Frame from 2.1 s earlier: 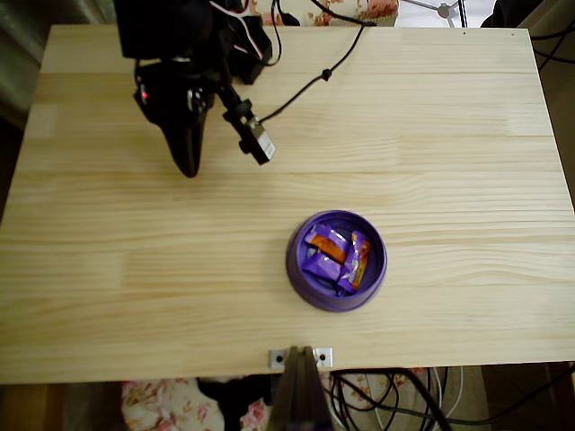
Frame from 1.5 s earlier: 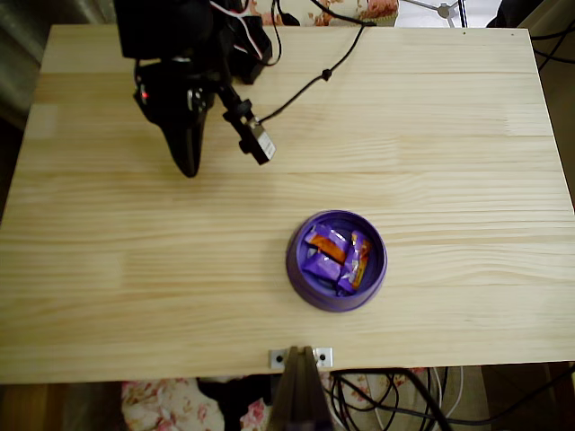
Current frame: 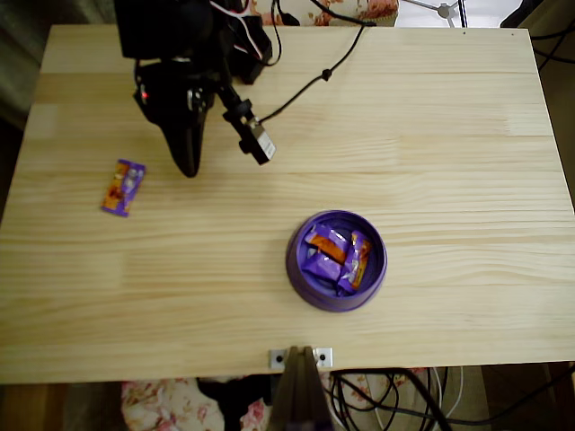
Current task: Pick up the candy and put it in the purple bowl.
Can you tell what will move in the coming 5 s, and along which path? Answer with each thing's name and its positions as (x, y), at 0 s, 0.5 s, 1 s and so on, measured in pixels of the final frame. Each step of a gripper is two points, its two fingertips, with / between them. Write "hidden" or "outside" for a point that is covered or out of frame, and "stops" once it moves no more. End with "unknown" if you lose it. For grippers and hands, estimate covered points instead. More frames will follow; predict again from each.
gripper: (193, 176)/(193, 176) (193, 176)/(193, 176) (193, 176)/(193, 176) (193, 176)/(193, 176) (193, 176)/(193, 176) (187, 174)/(187, 174) (193, 154)/(193, 154) (169, 154)/(169, 154) (146, 166)/(146, 166) stops

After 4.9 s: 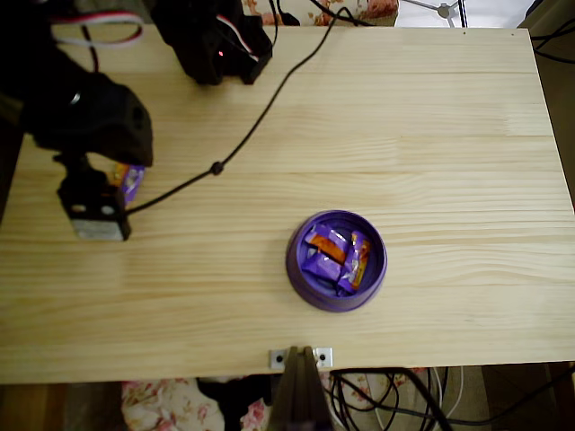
purple and orange wrapped candy: (123, 188) (123, 188) (123, 188) (123, 188) (125, 189) (134, 192) (137, 196) (138, 202) (139, 207) stops
gripper: (147, 165)/(147, 165) (130, 182)/(130, 182) (111, 185)/(100, 183) (130, 180)/(106, 178) (149, 186)/(121, 184) (156, 187)/(131, 185) (146, 184)/(146, 184) (145, 183)/(129, 182) (127, 196)/(96, 199) (142, 191)/(135, 194) (139, 207)/(125, 215)

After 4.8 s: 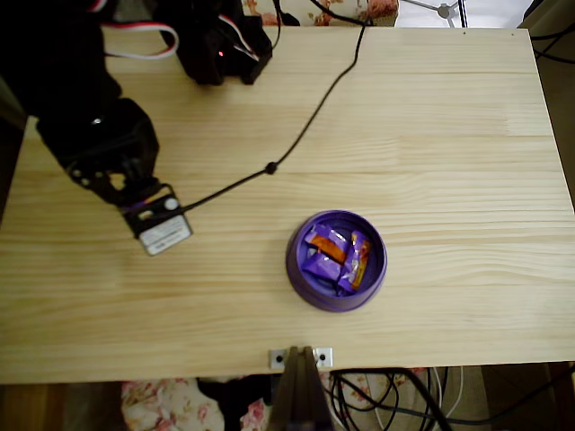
purple and orange wrapped candy: (139, 207) (138, 206) (135, 210) (129, 205) (122, 193) (120, 186) stops
gripper: (141, 202)/(136, 204) (144, 206)/(126, 217) (148, 208)/(134, 216) (144, 210)/(132, 217) (146, 190)/(121, 203) (134, 187)/(98, 201) (133, 173)/(94, 180) (142, 169)/(114, 167) (143, 177)/(115, 170) (133, 191)/(102, 180) (138, 189)/(109, 177)

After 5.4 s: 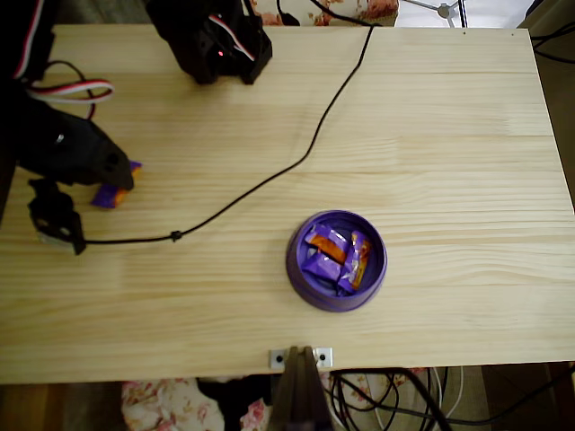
purple and orange wrapped candy: (117, 184) (125, 171) (115, 160) hidden hidden (281, 189) (323, 193) (340, 215) (345, 239) (341, 255) (337, 254)
gripper: (133, 190)/(116, 184) (139, 177)/(122, 173) (125, 161)/(105, 160) (144, 164)/(120, 168) (199, 176)/(176, 182) (276, 191)/(254, 200) (332, 193)/(311, 205) (356, 215)/(339, 227) (355, 234)/(339, 246) (362, 247)/(334, 265) (320, 240)/(320, 240)

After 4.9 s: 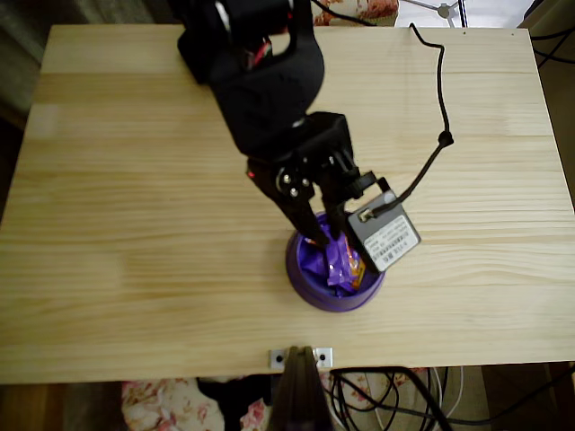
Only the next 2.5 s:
gripper: (334, 243)/(331, 245) (195, 223)/(195, 223) (211, 184)/(211, 184) stops

